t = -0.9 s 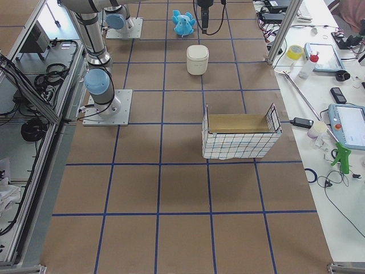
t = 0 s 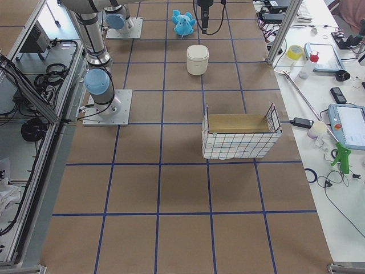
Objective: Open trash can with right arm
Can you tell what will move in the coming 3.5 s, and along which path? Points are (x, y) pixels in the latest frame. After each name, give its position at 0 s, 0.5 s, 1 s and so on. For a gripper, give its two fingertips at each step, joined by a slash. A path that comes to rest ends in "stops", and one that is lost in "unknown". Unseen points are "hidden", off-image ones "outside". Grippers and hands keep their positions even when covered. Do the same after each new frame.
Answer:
black robot gripper: (204, 33)/(205, 33) (203, 34)/(204, 34) (201, 44)/(203, 44) (199, 50)/(201, 50) (197, 55)/(199, 55) (200, 46)/(201, 46) (202, 38)/(204, 38) (204, 30)/(206, 30)

